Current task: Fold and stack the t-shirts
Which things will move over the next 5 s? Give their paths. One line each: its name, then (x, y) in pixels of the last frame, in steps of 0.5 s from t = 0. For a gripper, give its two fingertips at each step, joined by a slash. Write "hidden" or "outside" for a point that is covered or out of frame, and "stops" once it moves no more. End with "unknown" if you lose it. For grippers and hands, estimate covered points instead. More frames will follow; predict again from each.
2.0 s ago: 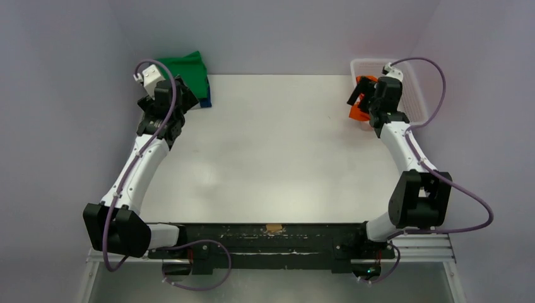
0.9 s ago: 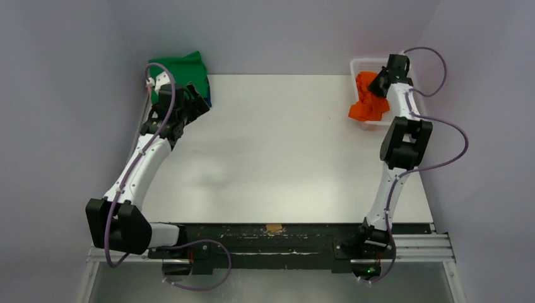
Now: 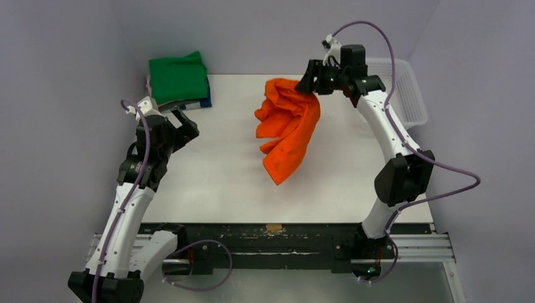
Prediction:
orange t-shirt: (288, 126) (293, 153) (292, 152) (292, 149) (295, 147) (300, 149) (290, 146) (255, 146) (261, 146) stops
robot's left gripper: (172, 140)/(193, 126) (204, 157)/(224, 145) (226, 166)/(246, 157) (242, 168)/(262, 163) (256, 159)/(272, 155) (269, 154)/(269, 154) (234, 125)/(234, 125) (164, 117)/(164, 117) (205, 102)/(205, 102) (222, 135)/(222, 135) (223, 140)/(223, 140)
robot's right gripper: (298, 87)/(308, 87) (307, 145)/(326, 146) (282, 200)/(294, 196) (310, 184)/(310, 184) (331, 171)/(331, 171) (347, 167)/(347, 167) (364, 138)/(364, 138) (386, 109)/(386, 109) (347, 130)/(347, 130) (342, 144)/(357, 146) (266, 121)/(279, 119)

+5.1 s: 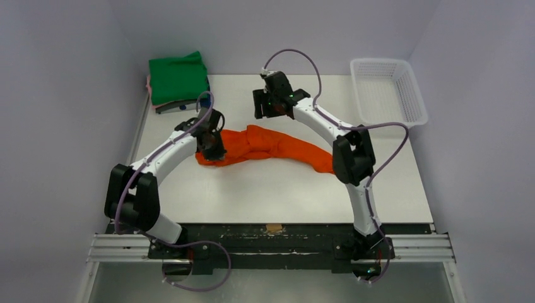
orange t-shirt: (262, 146) (262, 146) (271, 121) (283, 95) (287, 132) (293, 151) (293, 151) (293, 151) (293, 151) (293, 150) (298, 150)
robot's left gripper: (222, 158)/(222, 158) (222, 161)/(222, 161) (196, 136)/(196, 136) (132, 99)/(132, 99) (150, 117)/(150, 117) (176, 161)/(198, 150) (190, 172)/(206, 160) (198, 173)/(212, 160) (196, 172)/(210, 159) (200, 182)/(213, 170) (203, 206)/(218, 197)
robot's right gripper: (255, 115)/(268, 113) (248, 128)/(251, 127) (287, 93)/(287, 93) (388, 36)/(388, 36) (379, 62)/(379, 62) (314, 104)/(328, 102) (312, 132)/(331, 133) (298, 192)/(315, 190) (308, 205)/(320, 203) (338, 192)/(338, 192) (346, 184)/(346, 184)

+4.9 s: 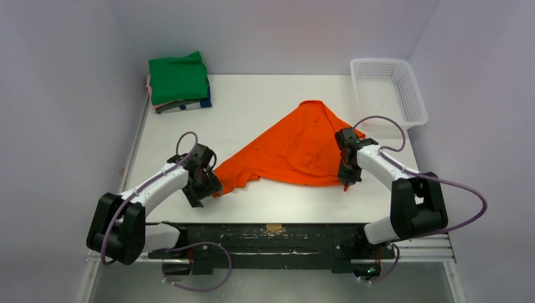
orange t-shirt: (298, 150) (299, 149) (300, 148) (298, 145) (284, 138) (270, 140) (261, 179) (275, 178) stops
robot's left gripper: (204, 205)/(218, 195) (209, 201)/(219, 196) (227, 191)/(227, 191) (221, 161)/(221, 161) (184, 118)/(184, 118) (78, 111)/(78, 111) (91, 78)/(91, 78) (201, 89)/(208, 87) (212, 116)/(233, 107) (235, 134)/(253, 123) (242, 132)/(258, 119)
robot's right gripper: (346, 184)/(346, 184) (348, 180)/(348, 180) (349, 178)/(349, 178) (353, 157)/(353, 157) (380, 109)/(380, 109) (445, 97)/(445, 97) (432, 95)/(432, 95) (349, 113)/(352, 114) (331, 113)/(347, 117) (321, 140)/(337, 143) (319, 143)/(335, 146)

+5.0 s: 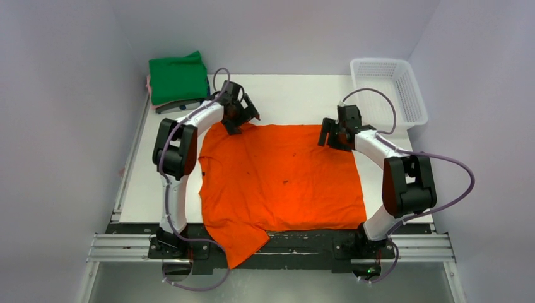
orange t-shirt: (276, 182) (276, 179) (276, 179) (276, 177) (278, 165) (277, 144) (275, 139) (276, 139) (276, 139) (276, 140) (273, 144)
robot's left gripper: (242, 131)/(258, 118) (256, 101)/(270, 88) (238, 115)/(257, 104) (226, 172)/(247, 163) (234, 152)/(253, 142) (239, 122)/(254, 108) (217, 124)/(236, 111) (202, 207)/(224, 196) (221, 202)/(228, 198) (230, 204)/(230, 204) (229, 218)/(229, 218)
robot's right gripper: (319, 143)/(335, 147) (320, 143)/(335, 147) (321, 143)/(338, 147) (322, 157)/(340, 161) (317, 137)/(333, 142) (314, 119)/(330, 125) (323, 112)/(342, 118) (331, 147)/(352, 156) (331, 147)/(352, 156) (337, 156)/(357, 167) (341, 178)/(356, 188)

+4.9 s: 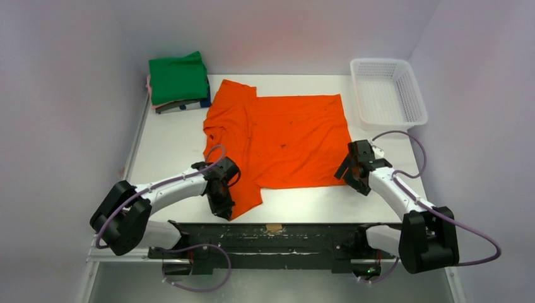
orange t-shirt: (273, 144) (273, 145) (273, 148) (272, 152) (272, 145) (273, 137) (273, 135) (273, 135) (276, 141) (284, 161) (283, 176)
robot's left gripper: (230, 218)/(230, 218) (228, 217)/(228, 217) (226, 220)/(226, 220) (235, 206)/(235, 206) (234, 165)/(234, 165) (226, 136)/(226, 136) (225, 121)/(229, 119) (219, 141)/(237, 131) (228, 159)/(245, 149) (236, 190)/(254, 181) (234, 197)/(252, 187)
robot's right gripper: (340, 178)/(356, 188) (345, 178)/(353, 184) (349, 187)/(349, 187) (344, 191)/(344, 191) (343, 161)/(343, 161) (343, 146)/(343, 146) (341, 137)/(346, 140) (328, 135)/(342, 142) (314, 149)/(329, 155) (322, 172)/(342, 182) (326, 189)/(347, 200)

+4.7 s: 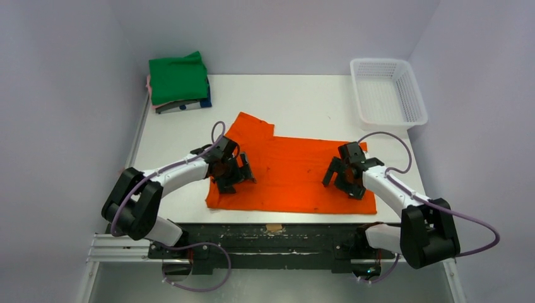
orange t-shirt: (286, 172) (281, 180) (278, 184) (278, 184) (278, 184) (278, 185) (278, 185) (278, 185) (278, 184) (278, 180) (278, 171)
robot's left gripper: (235, 193)/(254, 183) (230, 204)/(249, 194) (223, 169)/(245, 158) (222, 124)/(241, 114) (229, 127)/(242, 120) (234, 131)/(234, 131) (233, 130)/(233, 130) (234, 127)/(234, 127) (233, 124)/(233, 124) (232, 122)/(232, 122) (236, 108)/(236, 108)
robot's right gripper: (326, 185)/(347, 195) (327, 190)/(348, 200) (329, 160)/(351, 170) (332, 151)/(354, 159) (334, 151)/(356, 159) (335, 151)/(357, 160) (343, 142)/(359, 150) (345, 140)/(356, 145) (354, 146)/(356, 147) (354, 146)/(354, 146) (351, 132)/(351, 132)

